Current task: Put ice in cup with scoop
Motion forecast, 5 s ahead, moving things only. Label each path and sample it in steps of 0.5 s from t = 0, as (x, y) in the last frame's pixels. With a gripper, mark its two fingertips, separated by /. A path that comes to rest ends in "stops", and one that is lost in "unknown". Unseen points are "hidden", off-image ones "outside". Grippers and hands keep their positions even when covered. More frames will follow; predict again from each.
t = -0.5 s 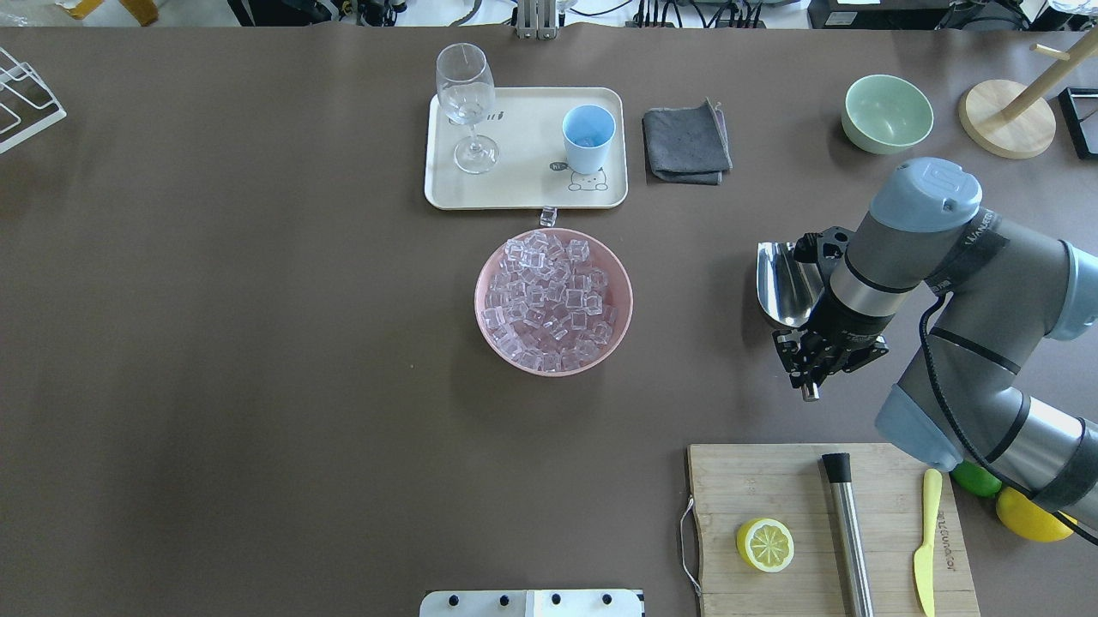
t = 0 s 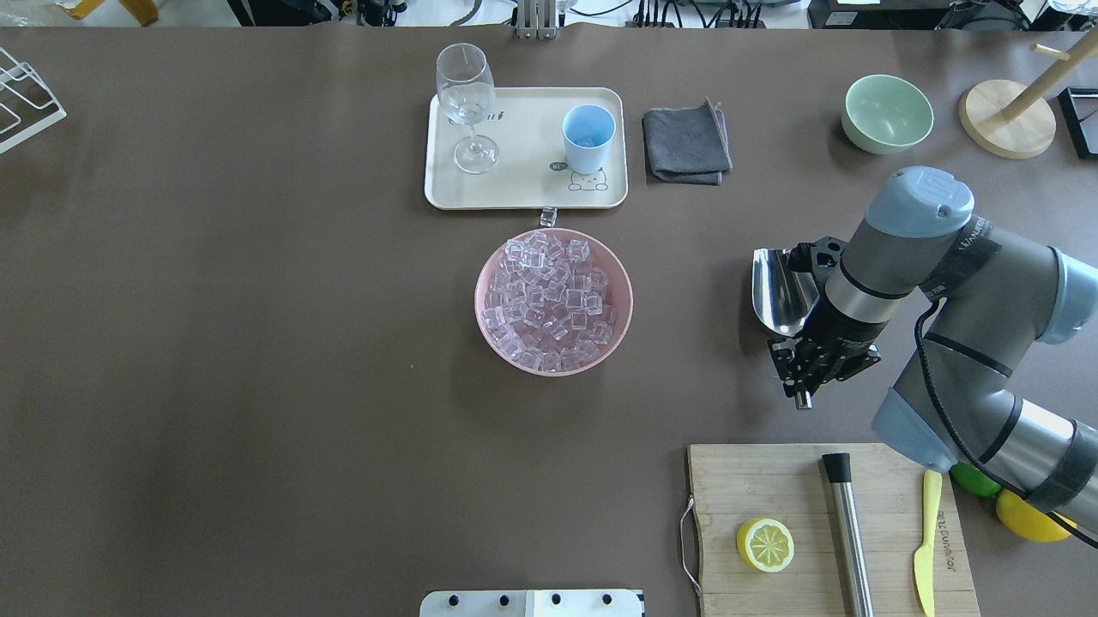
robot's right gripper: (786, 393)/(800, 393) (766, 389)/(817, 389) (759, 384)/(822, 384) (778, 350)/(842, 349) (862, 297)/(925, 285) (1009, 284)/(1069, 262) outside outside outside stops

